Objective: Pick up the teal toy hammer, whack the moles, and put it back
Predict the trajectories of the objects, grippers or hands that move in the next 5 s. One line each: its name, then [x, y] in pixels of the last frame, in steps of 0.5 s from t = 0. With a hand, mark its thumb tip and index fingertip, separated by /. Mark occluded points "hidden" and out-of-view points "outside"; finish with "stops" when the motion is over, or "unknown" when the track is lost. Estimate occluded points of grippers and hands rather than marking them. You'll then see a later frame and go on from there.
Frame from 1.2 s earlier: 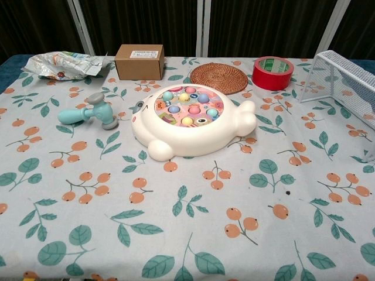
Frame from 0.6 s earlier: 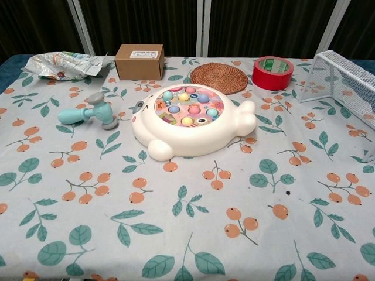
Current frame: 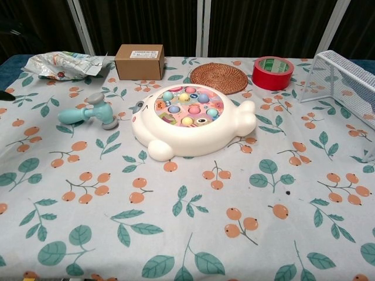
teal toy hammer: [91, 113] [91, 113] [91, 113] [91, 113] [92, 113] [93, 112] [96, 105] [110, 89] [134, 78] [147, 74] [150, 77]
five-fingered robot hand: [15, 98]/[37, 42] [68, 117]/[88, 87] [85, 122]/[96, 95] [90, 121]/[97, 95] [92, 119]/[95, 95] [94, 117]/[96, 98] [96, 111]/[99, 94] [109, 96]/[114, 78] [134, 84]/[140, 67] [149, 79]/[154, 64] [152, 83]/[157, 68]

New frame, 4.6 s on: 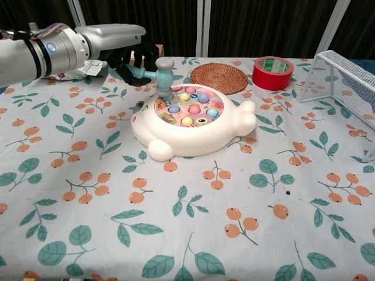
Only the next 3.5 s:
teal toy hammer: [148, 76] [150, 77] [144, 68] [112, 75] [86, 98] [80, 107] stops
five-fingered robot hand: [151, 81]/[155, 66] [152, 83]/[158, 68] [146, 75]/[151, 58] [114, 82]/[118, 64] [87, 103]/[91, 87] [83, 113]/[91, 93] [81, 108]/[97, 86] outside

